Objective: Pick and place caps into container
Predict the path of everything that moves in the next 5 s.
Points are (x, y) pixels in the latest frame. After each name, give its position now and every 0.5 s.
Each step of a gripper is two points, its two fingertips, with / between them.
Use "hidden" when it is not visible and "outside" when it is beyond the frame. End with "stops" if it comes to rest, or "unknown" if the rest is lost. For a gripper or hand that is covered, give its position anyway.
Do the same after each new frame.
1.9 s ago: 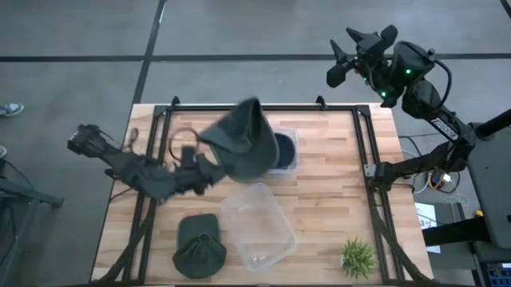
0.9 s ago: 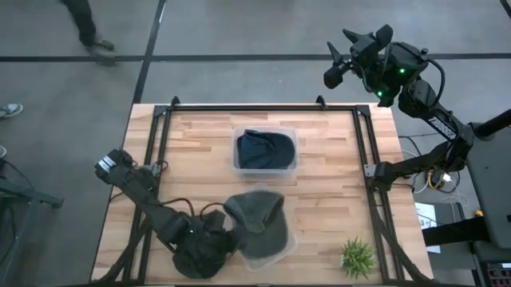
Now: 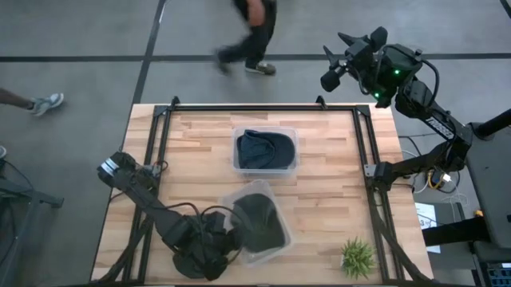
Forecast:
dark green cap: (199, 246) (199, 246) (199, 246) (199, 246) (199, 246) (199, 243) (202, 232) (217, 195) (240, 196) (255, 215) (257, 220)
robot's left gripper: (241, 244)/(247, 241) (227, 231)/(235, 230) (183, 226)/(193, 227) (179, 231)/(188, 231) (177, 233)/(186, 233) (185, 235)/(186, 235) (182, 227)/(182, 228) (192, 194)/(192, 194) (213, 193)/(214, 193) (229, 221)/(229, 221) (232, 218)/(237, 216)
robot's right gripper: (324, 47)/(337, 35) (318, 57)/(329, 45) (318, 65)/(328, 53) (316, 69)/(325, 56) (316, 71)/(325, 58) (315, 72)/(324, 60) (312, 78)/(320, 66) (312, 78)/(321, 65) (326, 81)/(334, 67) (327, 79)/(335, 66) (322, 81)/(330, 68)

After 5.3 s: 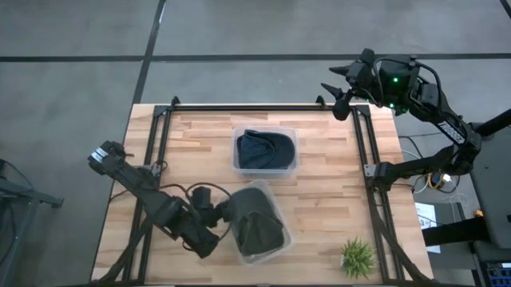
robot's left gripper: (228, 212)/(236, 210) (219, 171)/(227, 171) (204, 132)/(205, 133) (195, 138)/(195, 138) (192, 149)/(192, 149) (193, 150)/(193, 150) (199, 172)/(199, 172) stops
robot's right gripper: (321, 84)/(328, 70) (309, 107)/(313, 96) (305, 123)/(305, 123) (334, 121)/(334, 121) (330, 134)/(330, 134) (326, 141)/(326, 141) (323, 152)/(323, 152) (319, 155)/(319, 155) stops

